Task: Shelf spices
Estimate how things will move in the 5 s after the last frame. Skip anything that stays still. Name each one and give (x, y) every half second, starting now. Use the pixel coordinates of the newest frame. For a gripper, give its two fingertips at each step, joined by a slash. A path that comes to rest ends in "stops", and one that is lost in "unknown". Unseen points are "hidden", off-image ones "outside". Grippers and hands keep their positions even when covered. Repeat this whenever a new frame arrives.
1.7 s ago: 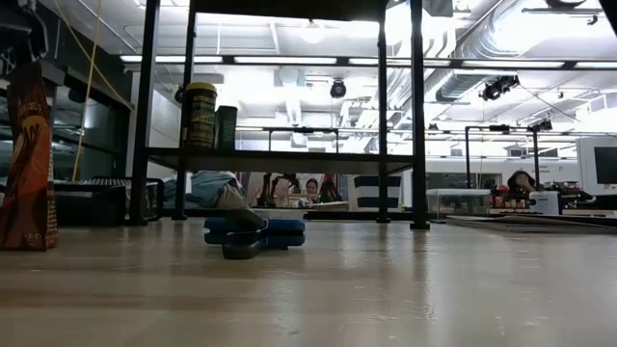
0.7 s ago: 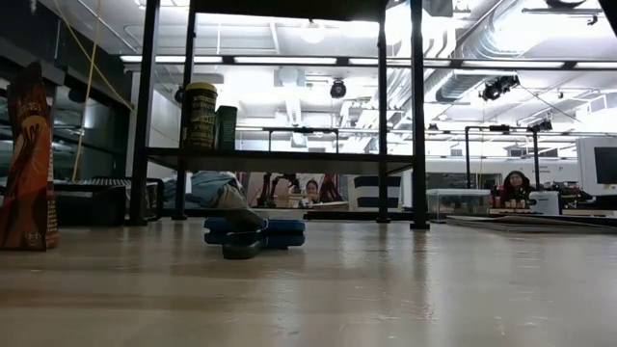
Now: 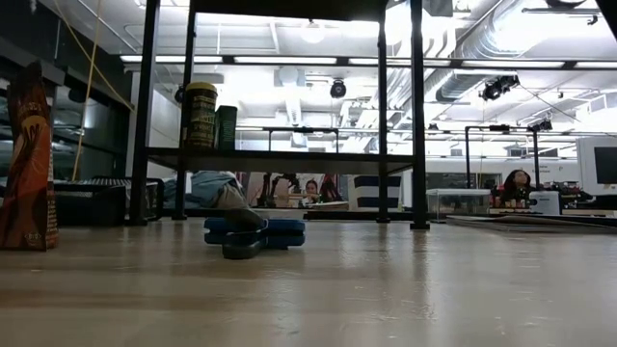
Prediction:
white-lidded seasoning canister: hidden hidden hidden hidden hidden hidden hidden hidden hidden (264, 1) (249, 56)
robot's right gripper: outside outside outside outside outside outside outside outside outside outside (191, 1)/(231, 37)

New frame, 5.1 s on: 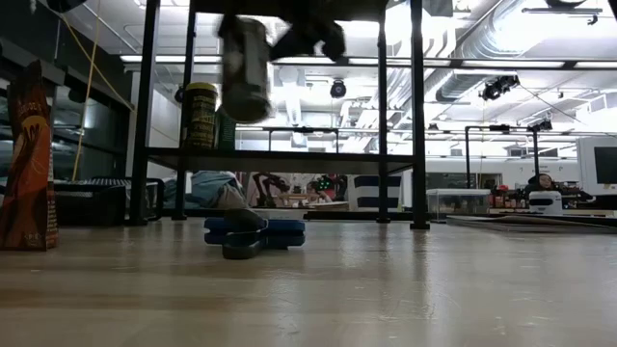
white-lidded seasoning canister: (245, 69) (272, 95) (268, 104) (258, 119) stops
robot's right gripper: (217, 33)/(254, 58) (259, 64)/(289, 80) (253, 75)/(280, 87) (242, 83)/(273, 97) (239, 69)/(271, 79) outside/(244, 17) outside outside outside outside outside

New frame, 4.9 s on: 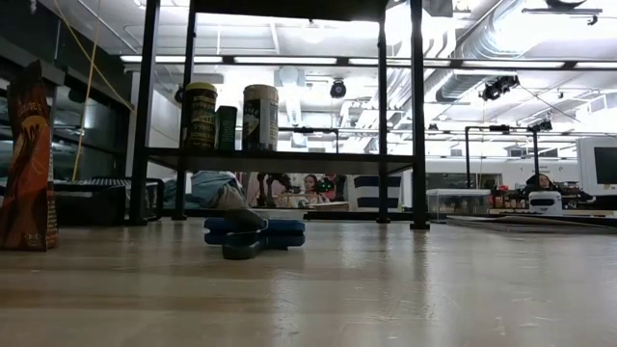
black-capped spice jar: hidden hidden hidden (549, 48) (382, 54) (343, 95) (330, 118) (360, 159) (408, 217) (405, 202) (385, 164)
robot's right gripper: outside outside outside outside (334, 14)/(357, 28) (340, 81)/(359, 87) (322, 102)/(344, 108) (306, 96)/(334, 106) (359, 86)/(382, 89) (371, 177)/(407, 176) (372, 214)/(409, 213)

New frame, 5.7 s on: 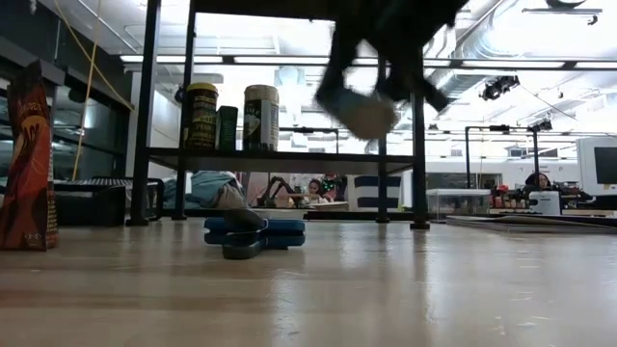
black-capped spice jar: (357, 111) (362, 46) (338, 110) (307, 98) (298, 117) (300, 121) stops
robot's left gripper: outside outside outside outside outside outside outside outside outside (51, 42)/outside (90, 117)/outside
robot's right gripper: (315, 119)/(340, 135) (343, 37)/(366, 46) (325, 97)/(347, 101) (289, 82)/(310, 84) (286, 97)/(305, 102) (275, 95)/(309, 103) (290, 62)/(327, 65) outside outside outside outside

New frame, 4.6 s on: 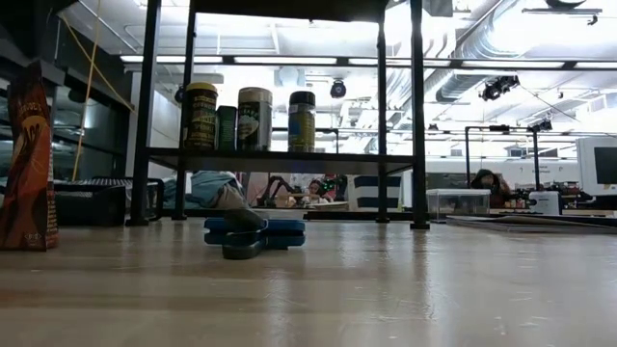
orange taco mix packet: (27, 161) (27, 161) (46, 163) hidden hidden hidden (429, 3) (361, 34) (376, 76) (354, 94) (346, 112)
robot's left gripper: (47, 58)/outside (92, 124)/(5, 126) (63, 123)/(60, 123) outside outside outside outside (108, 41)/outside (83, 51)/(84, 4) (83, 56)/(85, 10) (61, 53)/(60, 3)
robot's right gripper: outside outside outside outside outside outside outside (359, 56)/(363, 58) (374, 89)/(377, 91) (350, 106)/(357, 108) (342, 119)/(350, 121)

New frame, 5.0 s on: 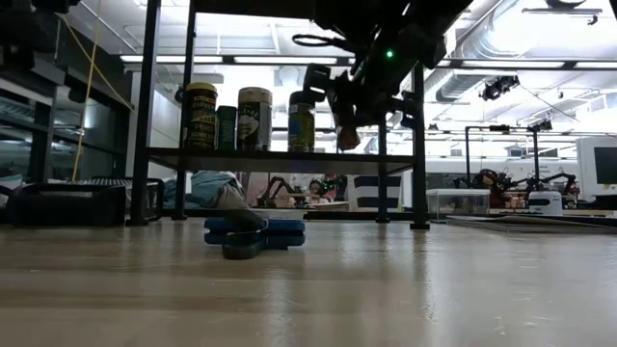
robot's left gripper: (61, 53)/(60, 3) (52, 54)/(44, 2) outside outside outside outside outside (138, 51)/(138, 51) (103, 130)/(103, 130) (109, 134)/(109, 134) (110, 134)/(109, 134)
robot's right gripper: (342, 119)/(350, 121) (327, 120)/(349, 125) (320, 111)/(343, 114) (324, 79)/(347, 84) outside outside outside (366, 11)/(366, 11) outside (403, 22)/(403, 22) (441, 140)/(441, 140)

